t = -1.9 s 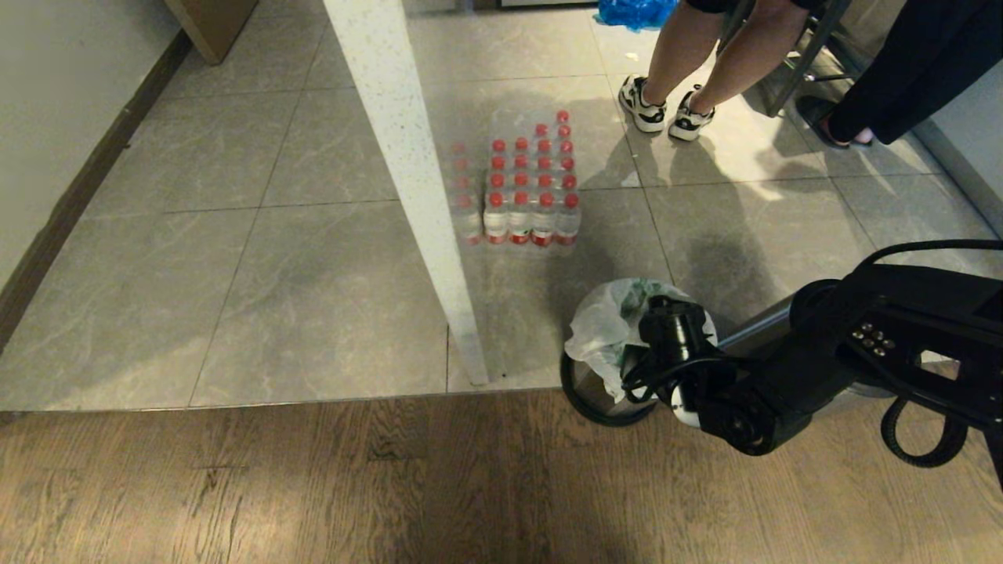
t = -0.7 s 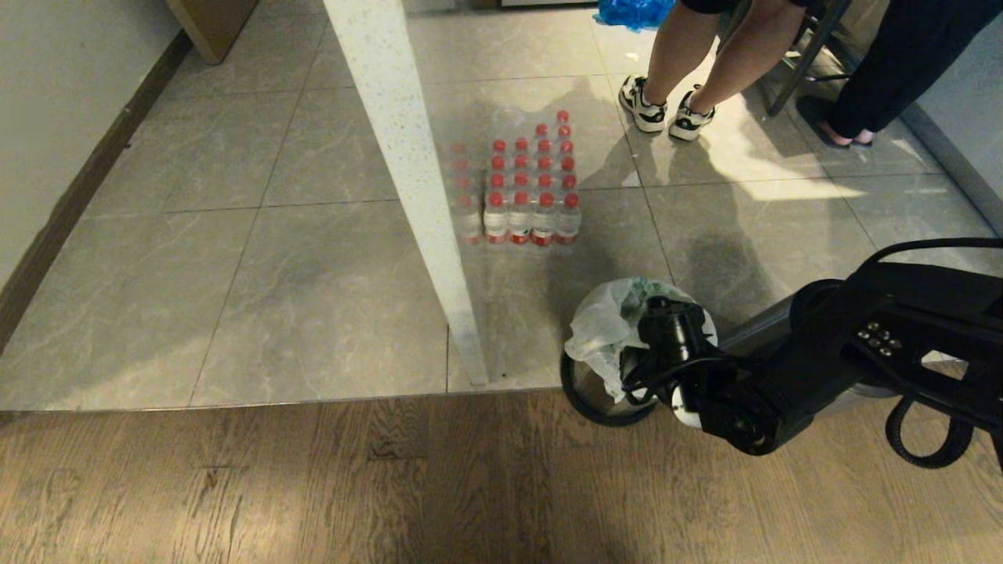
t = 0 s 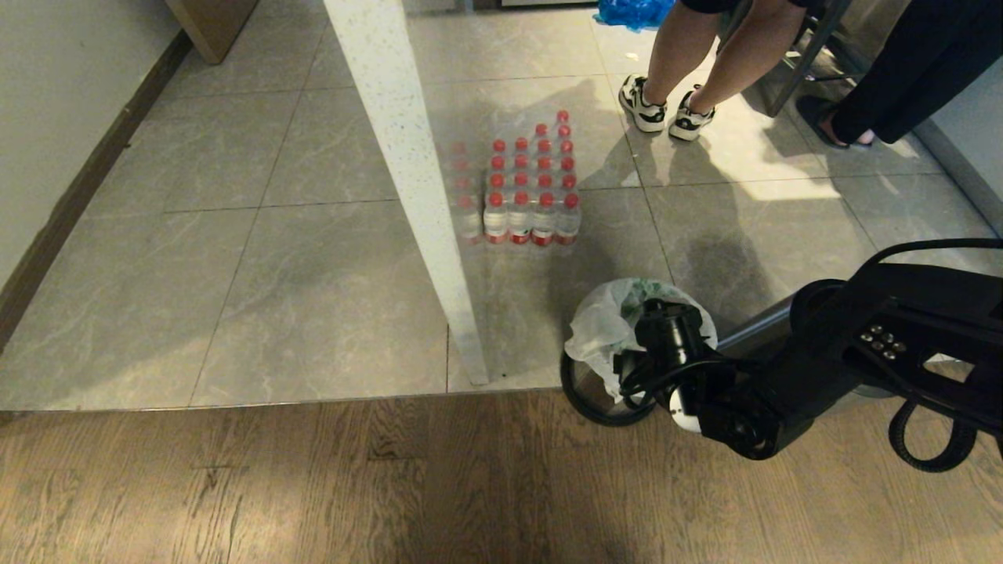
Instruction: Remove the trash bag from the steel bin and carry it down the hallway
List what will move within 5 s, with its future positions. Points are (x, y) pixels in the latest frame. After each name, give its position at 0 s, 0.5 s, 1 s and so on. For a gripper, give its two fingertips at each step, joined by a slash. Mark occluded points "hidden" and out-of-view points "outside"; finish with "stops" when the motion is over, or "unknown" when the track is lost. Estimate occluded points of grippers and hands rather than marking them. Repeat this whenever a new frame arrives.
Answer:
robot's right gripper: (616, 352)/(679, 357) (615, 345)/(679, 352) (612, 350)/(677, 357) (607, 364)/(669, 369) (614, 368)/(674, 374) (615, 357)/(673, 364) (631, 359)/(656, 361) (651, 354)/(653, 355) (664, 330)/(666, 330) (668, 315)/(670, 315) (653, 336)/(654, 336)

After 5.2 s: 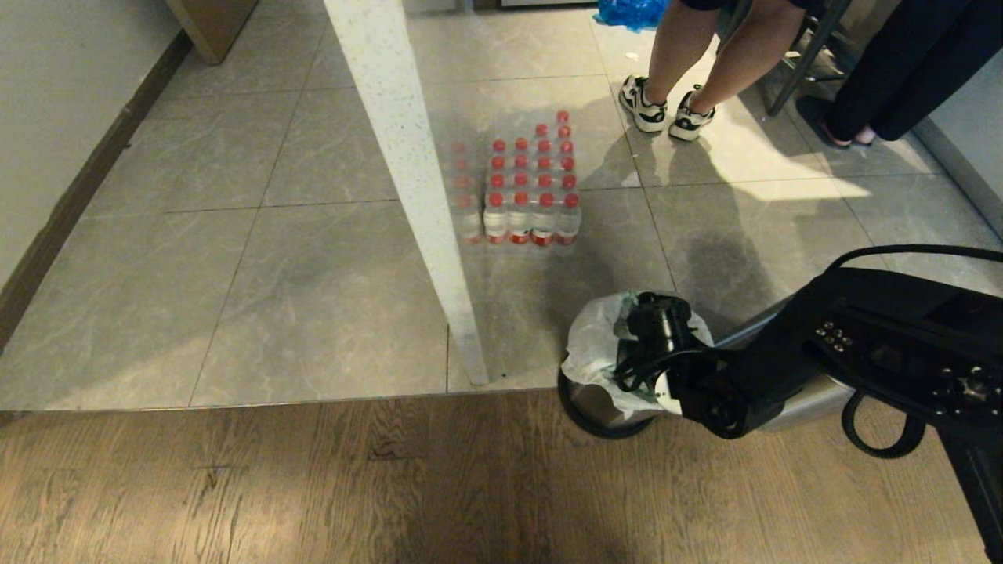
white plastic trash bag: (638, 352) (638, 352) (638, 352) (638, 352) (638, 352) (638, 352) (638, 352) (638, 352) (647, 344) (658, 333) (660, 327)
steel bin with black base: (632, 365) (632, 365) (632, 365) (632, 365) (632, 365) (632, 365) (632, 365) (632, 365) (637, 358) (645, 349) (647, 345)
robot's right gripper: (645, 343)/(647, 343) (623, 349)/(644, 351) (624, 343)/(671, 347) (651, 336)/(712, 349) (710, 356)/(772, 399) (701, 360)/(745, 417) (688, 351)/(726, 407) (697, 363)/(721, 399) (707, 370)/(709, 373) (711, 369)/(711, 370) (726, 391)/(727, 393)

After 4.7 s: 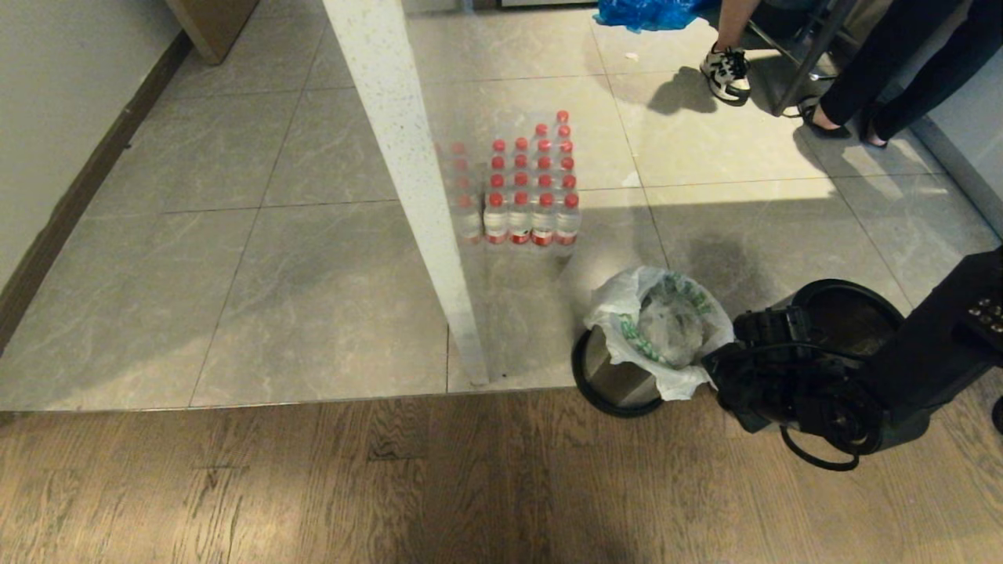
robot's right gripper: (713, 374)/(714, 375) (727, 388)/(728, 390) (709, 362)/(724, 380) (687, 344)/(720, 381) (689, 353)/(710, 375) (701, 367)/(702, 368) (699, 358)/(700, 359) (698, 356)/(699, 357) (693, 338)/(694, 339) (683, 307)/(685, 308) (661, 304)/(662, 304)

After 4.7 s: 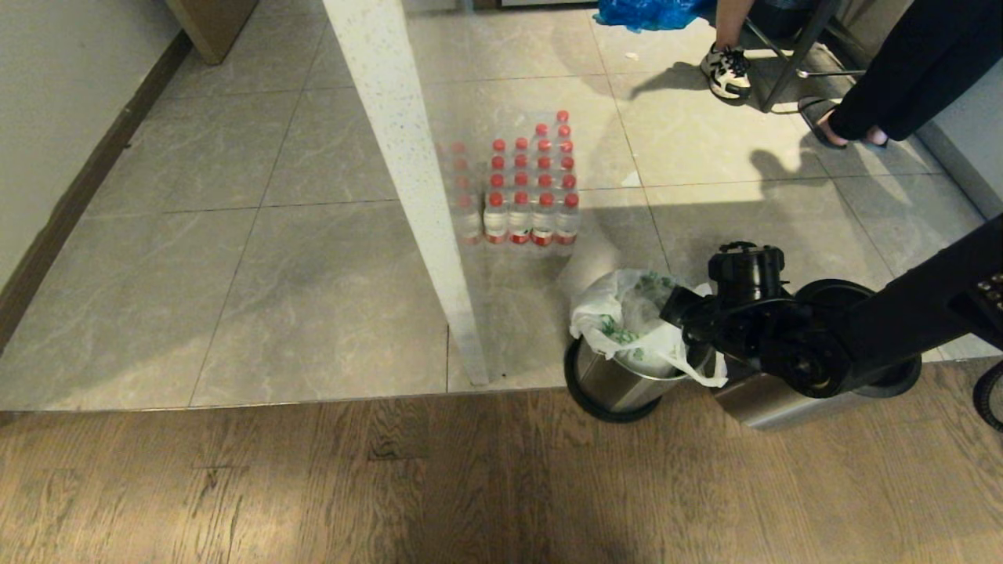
robot's right gripper: (676, 304)/(678, 305) (647, 305)/(649, 306) (624, 306)/(625, 306) (623, 311)/(624, 311) (603, 306)/(636, 312) (613, 306)/(660, 317) (616, 292)/(667, 310) (605, 290)/(656, 309) (601, 303)/(653, 321) (604, 314)/(659, 329) (608, 307)/(663, 324)

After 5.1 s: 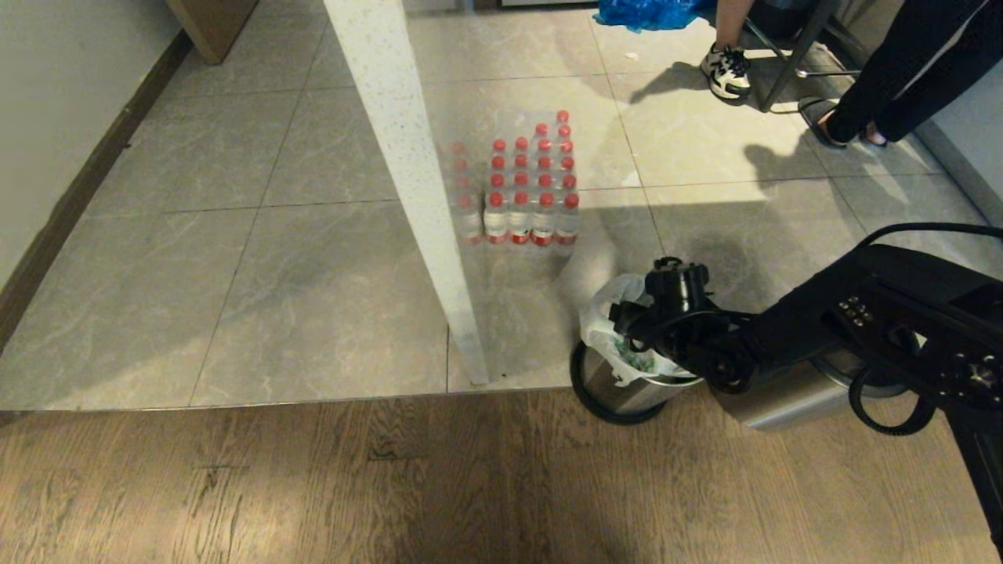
robot's right gripper: (608, 304)/(663, 321) (610, 299)/(665, 316) (614, 309)/(670, 326) (615, 323)/(672, 337) (614, 330)/(671, 344) (611, 331)/(666, 346) (606, 330)/(660, 344) (620, 333)/(645, 340) (634, 335)/(635, 335) (651, 321)/(652, 321) (678, 293)/(680, 293)

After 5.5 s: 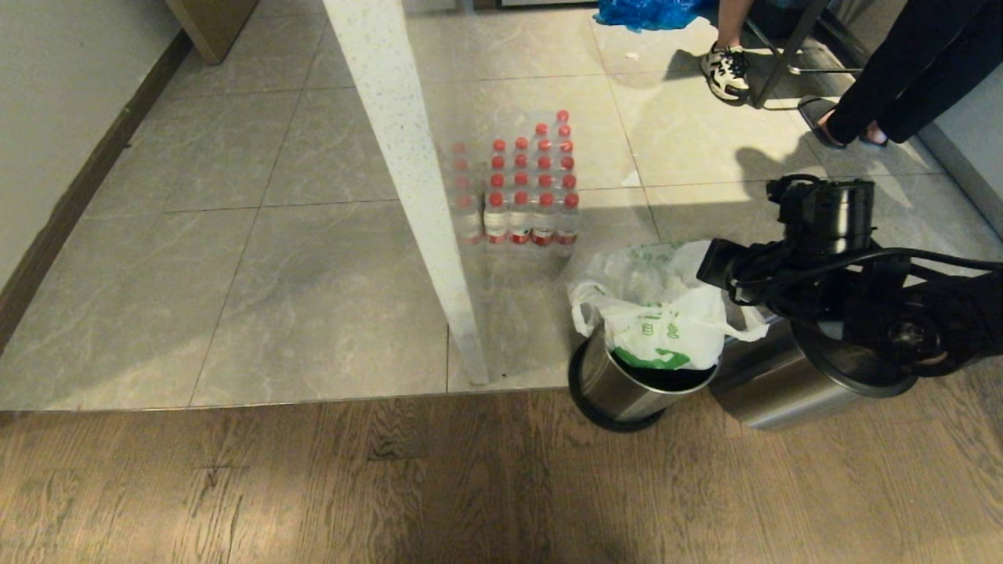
white plastic trash bag: (663, 304) (667, 295) (647, 318) (638, 323) (631, 326) (632, 328) (635, 330) (638, 332) (640, 335) (643, 339) (647, 342)
robot's right gripper: (713, 255)/(714, 256) (738, 250)/(740, 250) (690, 305)/(691, 305) (647, 316)/(649, 316) (624, 326)/(625, 326) (608, 336)/(609, 335) (626, 330)/(627, 330) (637, 326)/(639, 326) (617, 325)/(652, 325) (608, 332)/(660, 332) (631, 337)/(690, 340)

